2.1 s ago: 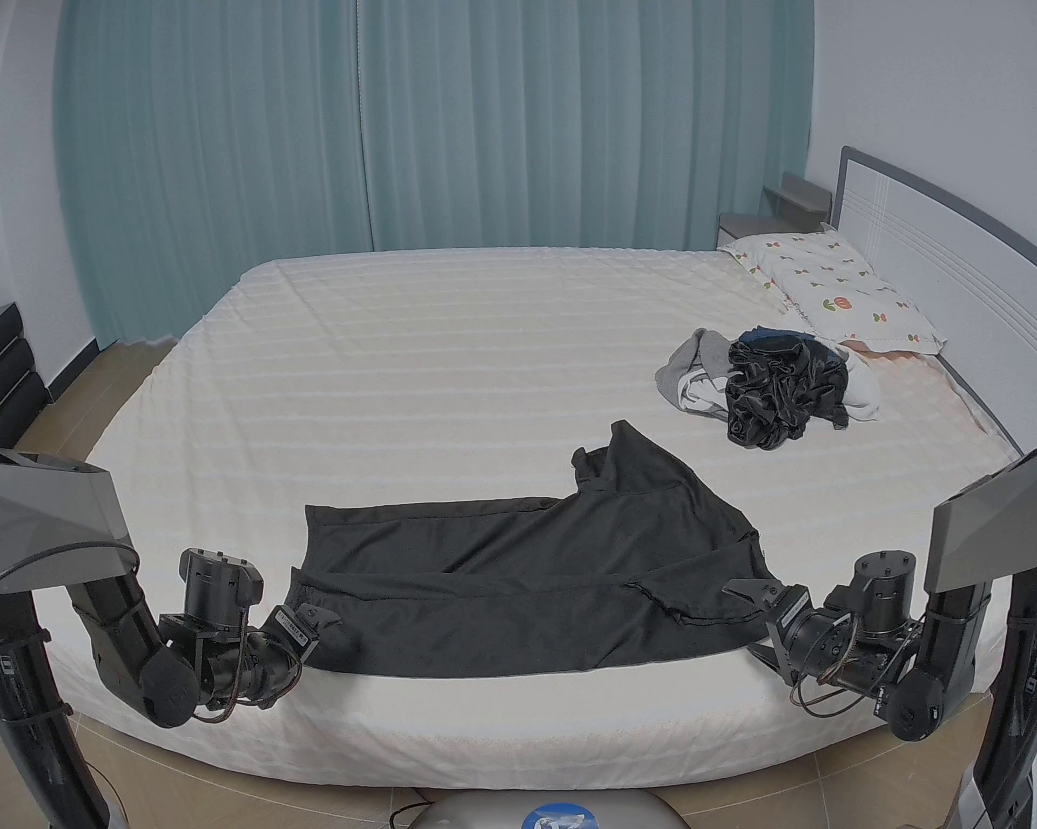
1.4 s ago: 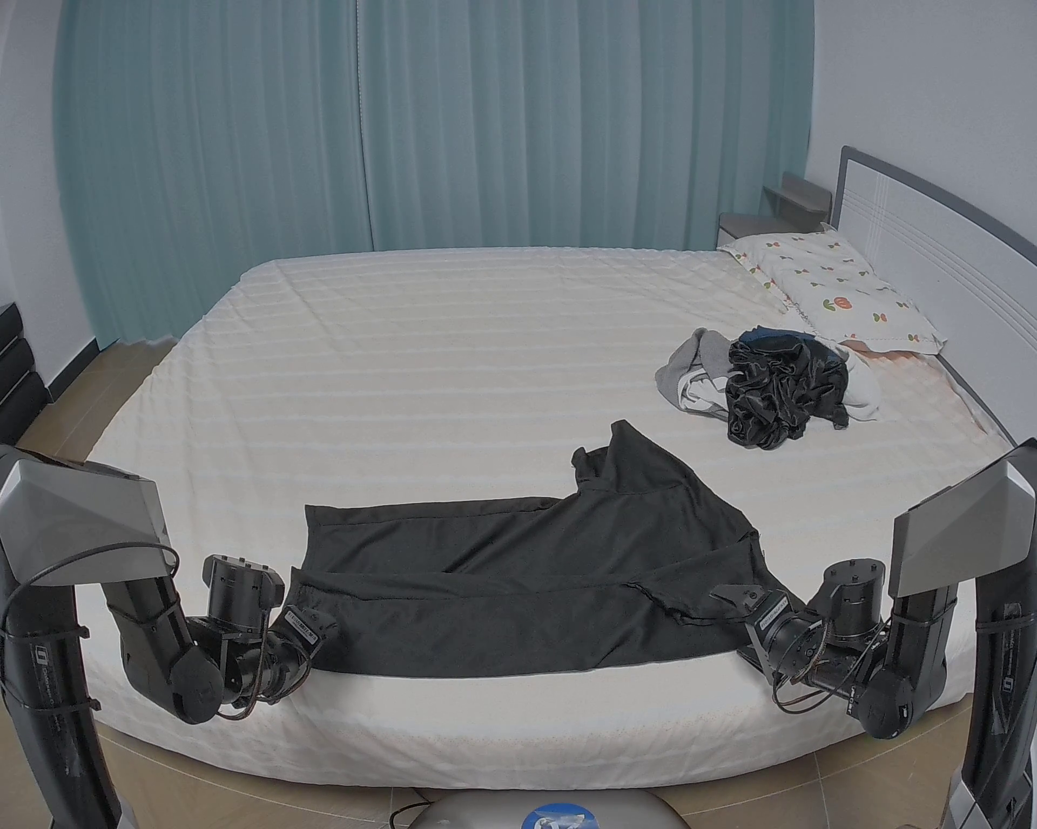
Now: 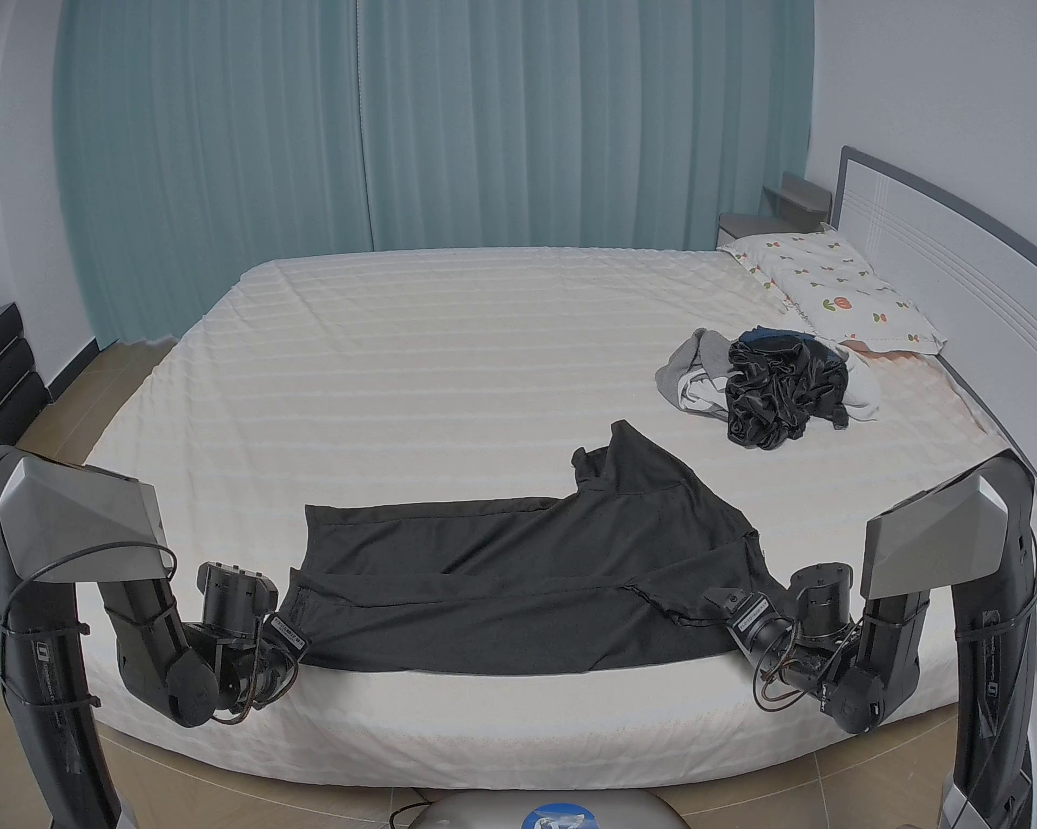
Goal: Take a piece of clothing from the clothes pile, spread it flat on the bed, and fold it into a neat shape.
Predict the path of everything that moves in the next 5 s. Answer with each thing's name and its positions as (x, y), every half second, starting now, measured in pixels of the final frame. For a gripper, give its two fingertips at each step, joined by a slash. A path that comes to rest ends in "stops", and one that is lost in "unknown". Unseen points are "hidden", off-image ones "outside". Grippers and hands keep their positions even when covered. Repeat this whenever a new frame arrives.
black shirt: (556, 573) (554, 579) (552, 585) (551, 591) (549, 597) (547, 607) (546, 630) (547, 651) (557, 649) stops
robot's left gripper: (292, 652)/(295, 649) (292, 648)/(294, 645) (276, 645)/(279, 642) (270, 667)/(273, 665) (239, 684)/(295, 647) (234, 643)/(280, 594) (242, 629)/(284, 577) (244, 626)/(285, 573) (256, 595)/(296, 542) (296, 571)/(348, 537) (297, 578)/(352, 553)
robot's right gripper: (711, 584)/(743, 634) (732, 602)/(734, 605) (749, 617)/(752, 620) (752, 640)/(755, 643) (749, 612)/(790, 656) (814, 550)/(846, 599) (782, 526)/(817, 571) (730, 521)/(771, 562) (725, 526)/(767, 566) (725, 528)/(769, 564) (732, 522)/(776, 555)

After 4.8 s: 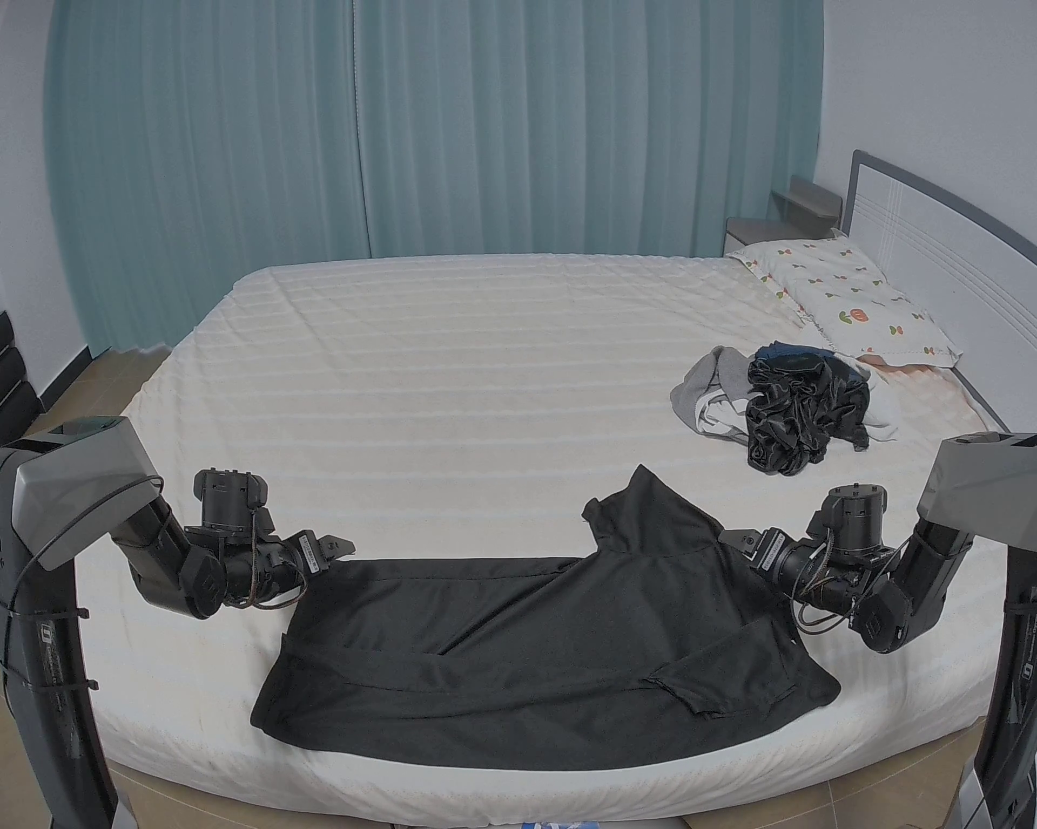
black shirt: (556, 649) (556, 649) (556, 649) (556, 646) (556, 646) (556, 646) (552, 639) (548, 632) (546, 626) (546, 629) (546, 643)
robot's left gripper: (298, 575)/(352, 549) (301, 575)/(352, 551) (313, 559)/(316, 557) (309, 545)/(312, 543) (305, 548)/(308, 546) (302, 549)/(305, 546) (291, 545)/(294, 542) (287, 536)/(289, 533) (282, 522)/(284, 518) (283, 521)/(286, 519) (283, 542)/(285, 540)
robot's right gripper: (726, 530)/(771, 563) (732, 524)/(777, 557) (718, 519)/(763, 548) (704, 511)/(751, 533) (688, 498)/(734, 520) (709, 512)/(711, 513) (738, 483)/(740, 485) (749, 474)/(751, 476) (753, 469)/(755, 471) (754, 476)/(755, 478) (770, 512)/(772, 514)

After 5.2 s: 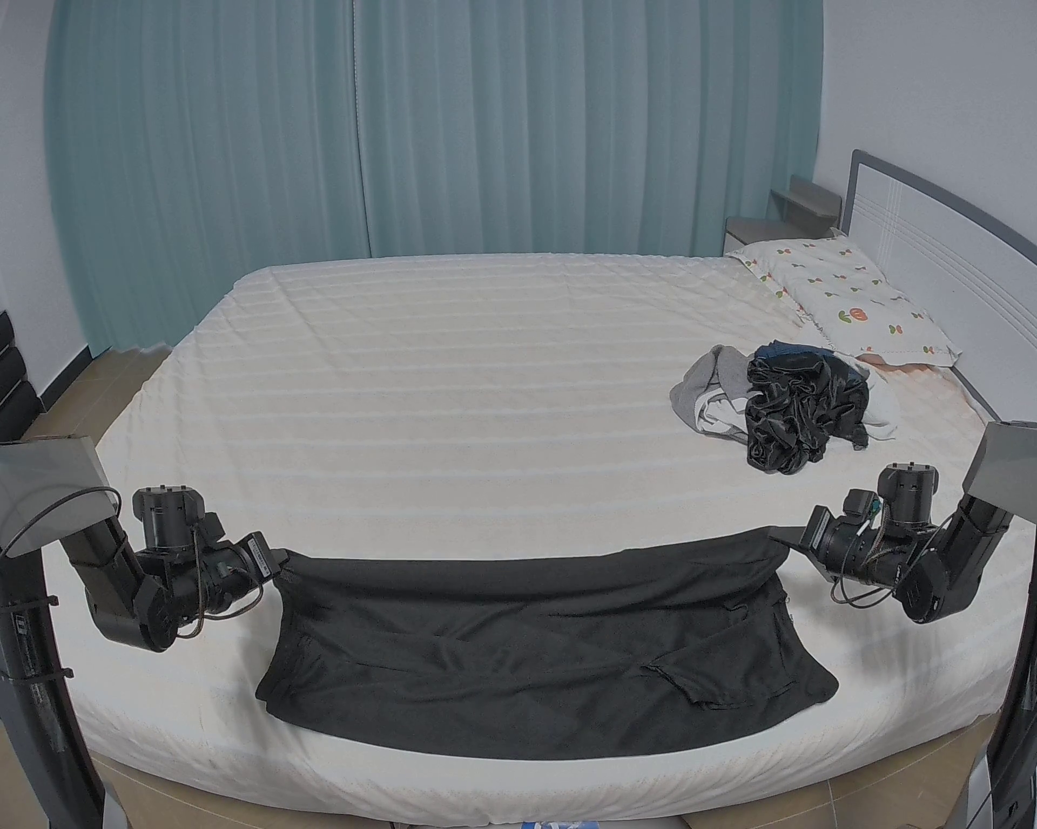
black shirt: (546, 649) (547, 657) (549, 665) stops
robot's left gripper: (281, 560)/(284, 558) (282, 607)/(285, 606) (254, 634)/(306, 616) (241, 625)/(275, 581) (239, 627)/(272, 583) (239, 632)/(272, 588) (237, 634)/(271, 589) (250, 632)/(289, 587) (273, 640)/(319, 596) (282, 606)/(284, 604) (280, 600)/(283, 598)
robot's right gripper: (776, 533)/(777, 535) (775, 610)/(777, 611) (765, 589)/(802, 610) (737, 568)/(777, 589) (735, 601)/(745, 605) (764, 612)/(766, 613) (768, 625)/(788, 633) (774, 593)/(814, 632) (741, 610)/(783, 659) (720, 618)/(765, 665) (726, 622)/(755, 651)

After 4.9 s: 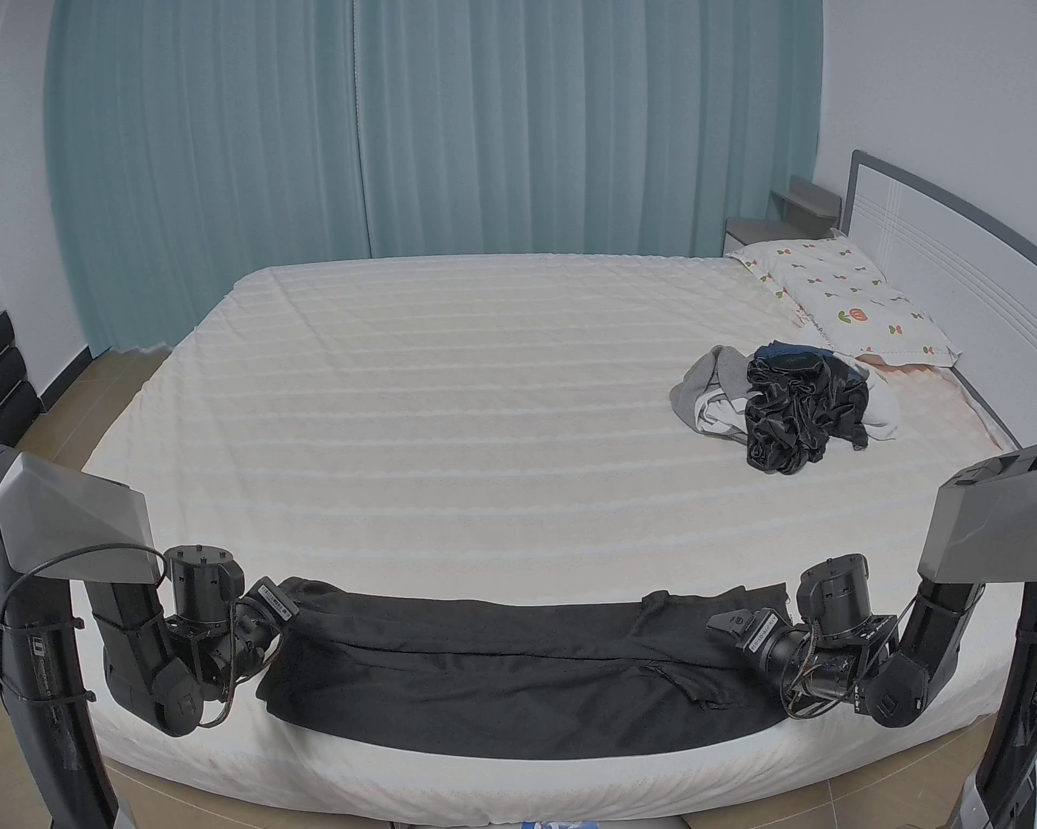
black shirt: (548, 672) (548, 670) (547, 658) (544, 639) (544, 644) (542, 630) (546, 653) (548, 668) stops
robot's left gripper: (280, 601)/(283, 598) (279, 595)/(282, 592) (271, 558)/(274, 556) (258, 536)/(260, 534) (255, 541)/(257, 538) (259, 520)/(262, 518) (254, 586)/(258, 584) (260, 633)/(263, 632) (238, 655)/(282, 638) (220, 612)/(271, 576) (266, 588)/(310, 546)
robot's right gripper: (717, 617)/(759, 659) (745, 619)/(748, 622) (752, 533)/(754, 536) (750, 516)/(753, 520) (755, 532)/(758, 535) (747, 499)/(749, 502) (757, 568)/(760, 570) (758, 613)/(761, 615) (746, 612)/(783, 637) (765, 573)/(811, 611) (768, 560)/(809, 600)

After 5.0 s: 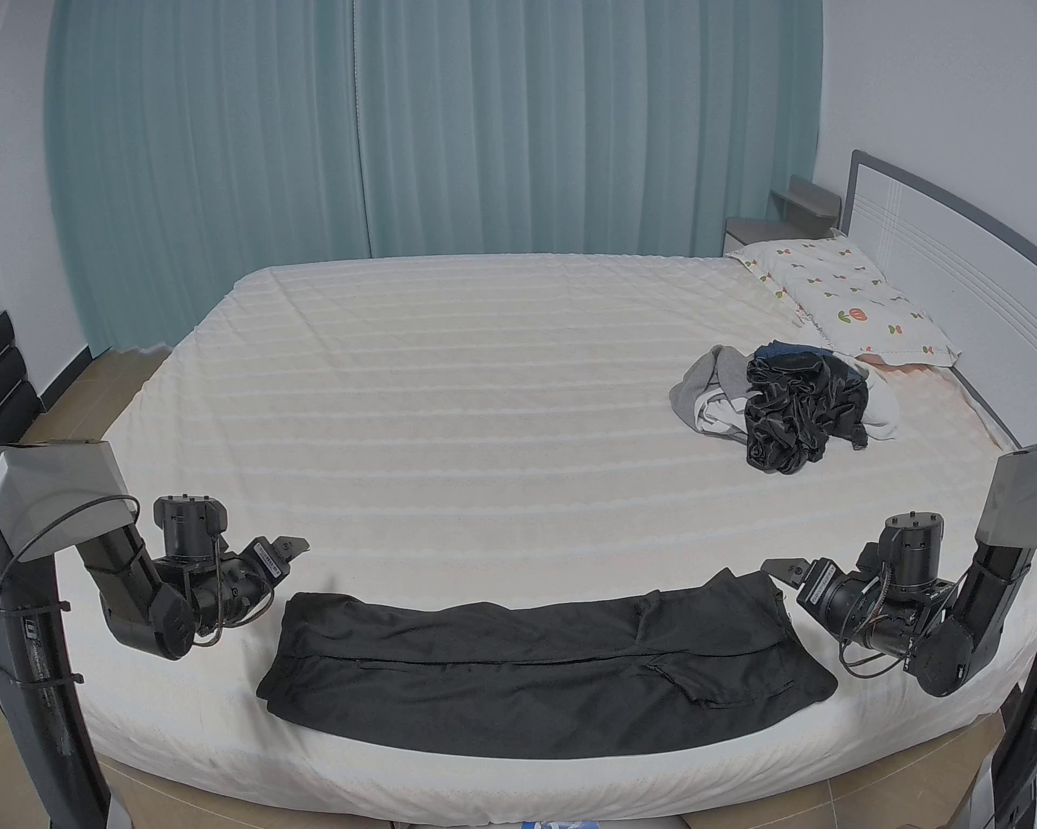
black shirt: (548, 670) (548, 670) (548, 670) (548, 670) (548, 670) (548, 665) (549, 640) (549, 630) stops
robot's left gripper: (266, 588)/(310, 546) (304, 588)/(317, 576) (298, 584)/(301, 582) (293, 586)/(295, 583) (277, 606)/(308, 571) (264, 602)/(303, 555) stops
robot's right gripper: (768, 560)/(809, 600) (767, 552)/(807, 591) (748, 554)/(786, 588) (776, 567)/(778, 569) (766, 542)/(800, 580) (747, 581)/(781, 632) (721, 607)/(754, 659) (714, 612)/(747, 659) (737, 636)/(739, 639) (726, 627)/(752, 661) (712, 615)/(746, 660)

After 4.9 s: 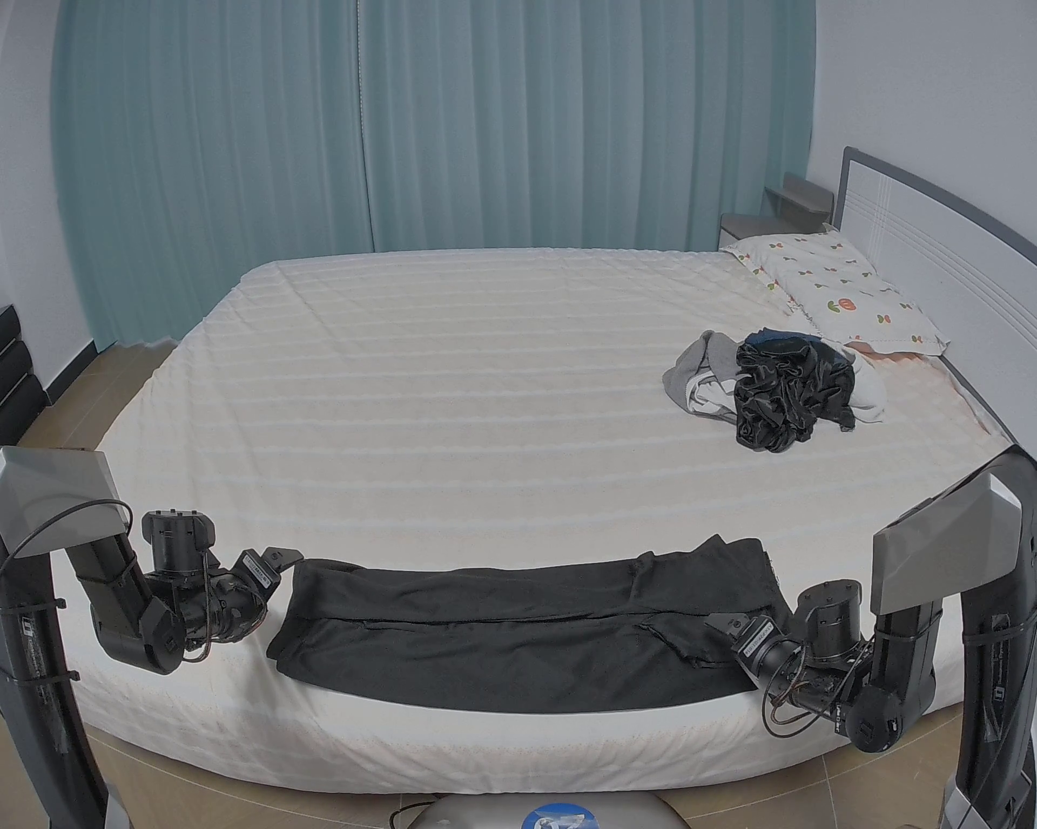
robot's left gripper: (266, 606)/(301, 556) (266, 606)/(301, 556) (266, 607)/(301, 558) (267, 608)/(302, 559) (266, 608)/(302, 558) (264, 602)/(300, 553) (265, 605)/(319, 578) (281, 584)/(340, 577) (286, 598)/(344, 591) (299, 605)/(338, 600) (316, 602)/(320, 601)
robot's right gripper: (712, 614)/(748, 662) (733, 631)/(735, 634) (740, 633)/(742, 636) (737, 650)/(752, 665) (757, 614)/(797, 657) (782, 601)/(819, 650) (778, 604)/(816, 653) (773, 611)/(812, 659) (764, 615)/(804, 663) stops

